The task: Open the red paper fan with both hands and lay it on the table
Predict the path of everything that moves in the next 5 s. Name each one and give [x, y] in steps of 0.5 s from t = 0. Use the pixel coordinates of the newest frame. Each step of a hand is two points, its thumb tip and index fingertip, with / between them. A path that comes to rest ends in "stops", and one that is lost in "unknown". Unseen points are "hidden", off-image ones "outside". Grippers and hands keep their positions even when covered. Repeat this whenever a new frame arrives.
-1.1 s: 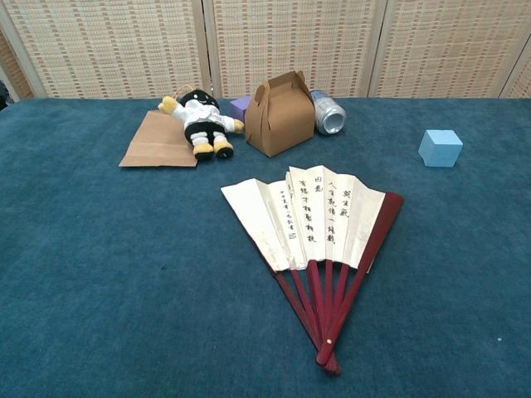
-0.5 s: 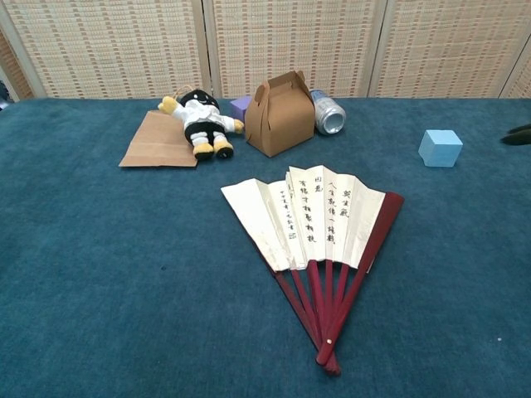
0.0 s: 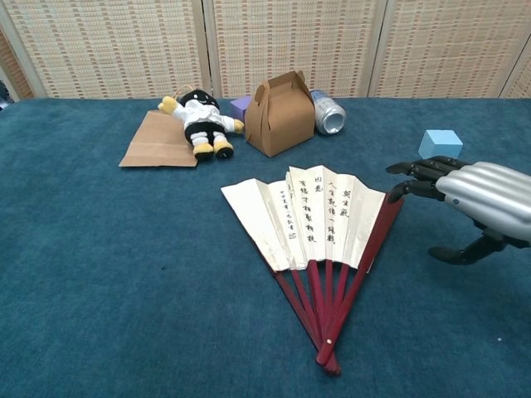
red paper folding fan: [314, 242] [314, 242] [312, 244] [300, 222] [290, 156] [232, 81] [166, 77] [146, 80] [128, 75] [118, 79] [142, 83]
left robot hand: outside outside outside outside [0, 232]/[2, 165] [65, 205]/[80, 137] [103, 162]/[102, 106] [112, 153]/[105, 101] [115, 147]/[97, 101] [96, 123]/[71, 101] [56, 113]/[41, 100]
right robot hand: [430, 251]/[390, 200] [379, 260]/[357, 226] [367, 262]/[344, 236] [355, 199]/[342, 196] [334, 105]/[318, 104] [290, 14]/[278, 8] [221, 18]/[212, 14] [198, 24]/[188, 20] [186, 19]/[174, 16] [179, 21]/[169, 15] [218, 9]/[208, 0]

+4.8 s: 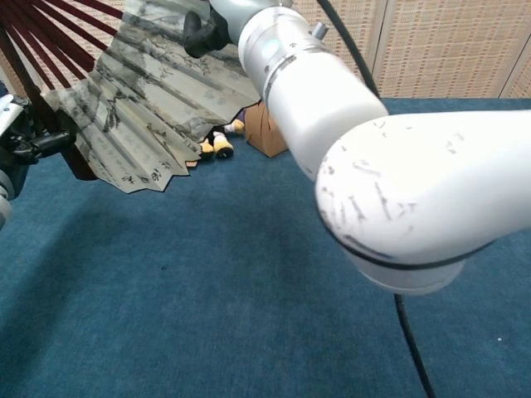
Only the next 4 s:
red paper folding fan: [129, 81] [162, 85] [203, 108] [216, 152] [195, 230] [161, 244] [150, 250] [149, 256] [152, 256]
left robot hand: [63, 113]/[46, 99] [45, 114]/[35, 101] [57, 129]/[39, 114] [48, 178]/[23, 169] [37, 237]/[13, 202] [7, 252]/[2, 191] outside outside outside
right robot hand: [192, 12]/[183, 0] [256, 3]/[246, 0] [308, 45]/[293, 37] [367, 114]/[339, 110] [430, 196]/[385, 142] [511, 226]/[459, 137] outside outside outside

